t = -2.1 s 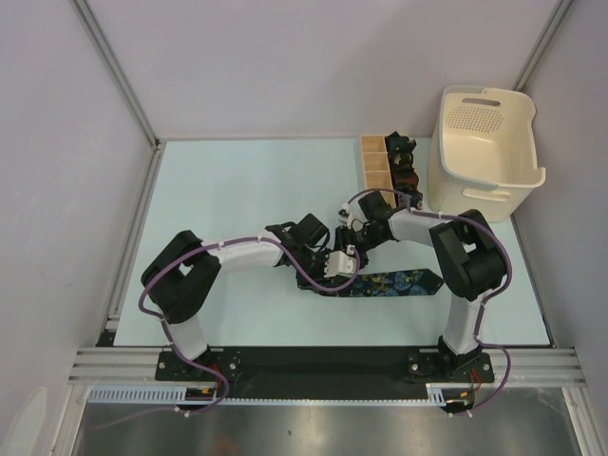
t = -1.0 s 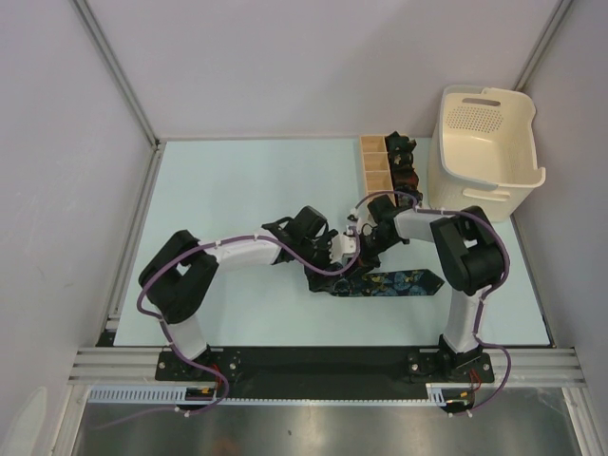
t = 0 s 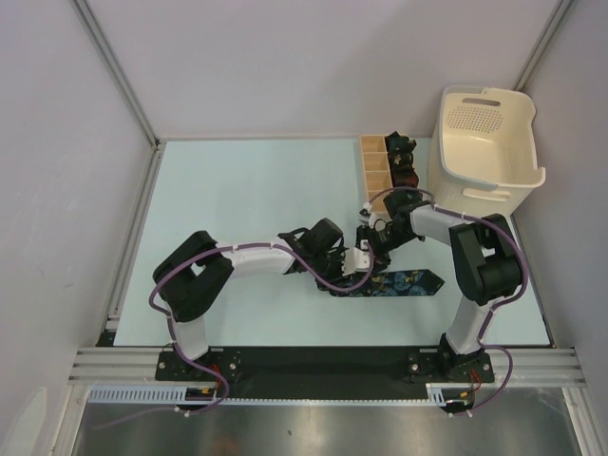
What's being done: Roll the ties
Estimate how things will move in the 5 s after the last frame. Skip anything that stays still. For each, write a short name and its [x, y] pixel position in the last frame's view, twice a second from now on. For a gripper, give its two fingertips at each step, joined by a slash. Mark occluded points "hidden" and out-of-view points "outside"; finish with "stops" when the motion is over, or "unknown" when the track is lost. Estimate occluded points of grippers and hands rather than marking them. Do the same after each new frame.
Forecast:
dark blue floral tie: [388, 282] [391, 282] [392, 282] [390, 282] [386, 283] [381, 284] [380, 284] [380, 284] [380, 284] [372, 284] [368, 285]
robot's left gripper: [339, 278]/[340, 289] [337, 273]/[338, 297] [345, 267]/[347, 296] [356, 276]/[354, 299] [349, 281]/[346, 294] [344, 282]/[341, 294] [342, 282]/[340, 294] [341, 281]/[339, 294] [340, 272]/[338, 300] [335, 270]/[336, 298] [335, 281]/[336, 292]
robot's right gripper: [347, 273]/[354, 276] [352, 282]/[352, 282] [362, 288]/[362, 288] [359, 287]/[359, 287] [354, 283]/[357, 285] [349, 278]/[354, 281] [346, 276]/[352, 279] [346, 282]/[346, 282] [359, 284]/[359, 284] [348, 288]/[348, 288] [347, 280]/[351, 282]

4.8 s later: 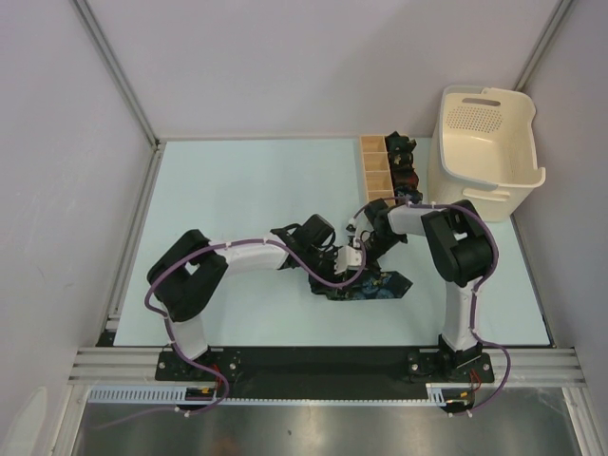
dark blue floral tie: [368, 285] [368, 285] [369, 285] [374, 284] [375, 284] [377, 285] [378, 286] [379, 286] [376, 285] [361, 283] [348, 282]
robot's left gripper: [335, 279]/[335, 294] [336, 282]/[336, 292] [336, 281]/[336, 293] [335, 271]/[336, 299] [353, 269]/[356, 295] [356, 283]/[357, 294] [356, 283]/[357, 294] [355, 278]/[355, 301] [361, 272]/[363, 298] [343, 276]/[344, 303] [338, 282]/[339, 288]
robot's right gripper: [344, 287]/[344, 287] [347, 269]/[354, 273] [345, 278]/[345, 278] [362, 281]/[362, 281] [363, 282]/[363, 282] [367, 281]/[368, 281] [370, 278]/[377, 283] [369, 284]/[369, 284] [379, 288]/[379, 288] [354, 286]/[354, 286] [346, 285]/[346, 285]

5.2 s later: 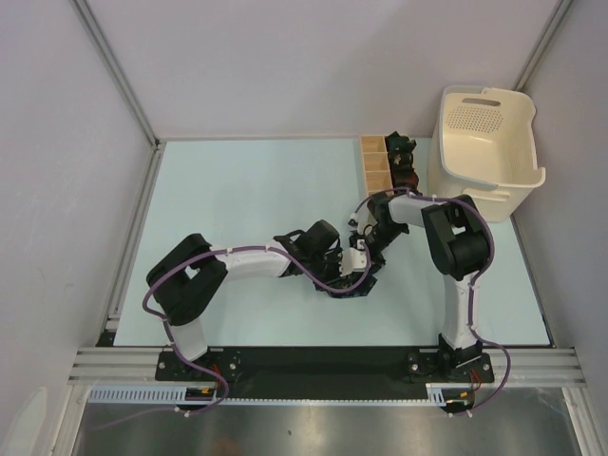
robot's left gripper: [338, 280]/[339, 289] [338, 280]/[339, 289] [339, 271]/[342, 297] [360, 257]/[364, 287] [361, 277]/[361, 284] [360, 276]/[360, 285] [360, 276]/[360, 285] [359, 277]/[359, 285] stops
robot's right gripper: [349, 280]/[354, 282] [342, 276]/[349, 279] [355, 281]/[355, 281] [367, 284]/[367, 284] [366, 284]/[367, 284] [366, 269]/[385, 280] [373, 263]/[387, 277] [358, 276]/[374, 285] [359, 273]/[376, 283] [353, 275]/[366, 284] [357, 270]/[372, 282]

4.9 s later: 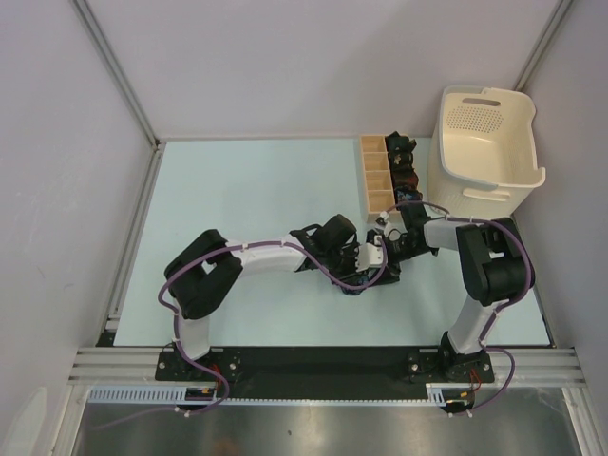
dark blue floral tie: [356, 279] [356, 279] [355, 279] [352, 273] [350, 268] [347, 254] [368, 202] [382, 173] [380, 185] [377, 163] [376, 156]
robot's left gripper: [354, 275]/[355, 284] [355, 275]/[355, 284] [353, 275]/[354, 284] [352, 275]/[353, 283] [349, 267]/[351, 292] [333, 248]/[337, 278] [311, 247]/[319, 273] [301, 249]/[310, 275] [296, 249]/[306, 274] [290, 243]/[302, 268] [288, 246]/[300, 269]
robot's right gripper: [352, 274]/[366, 284] [357, 266]/[374, 277] [350, 272]/[364, 283] [350, 274]/[357, 280] [352, 277]/[353, 278] [347, 251]/[348, 252] [387, 163]/[389, 162] [387, 175]/[387, 173] [384, 181]/[384, 179] [380, 160]/[380, 158] [385, 153]/[385, 151]

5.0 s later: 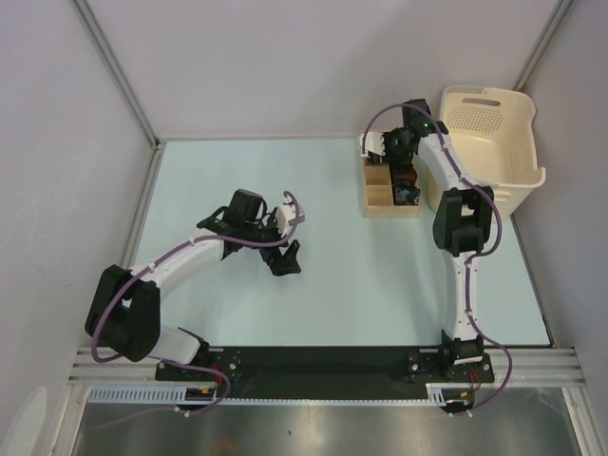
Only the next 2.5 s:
robot's left gripper: [288, 246]/[300, 269] [287, 246]/[299, 269] [287, 247]/[299, 270] [287, 244]/[299, 267] [284, 240]/[298, 262] [249, 206]/[272, 222]
robot's right gripper: [386, 153]/[386, 151] [382, 153]/[382, 151] [380, 162]/[380, 160] [381, 166]/[381, 145] [378, 143]/[386, 111] [387, 166]/[414, 149]

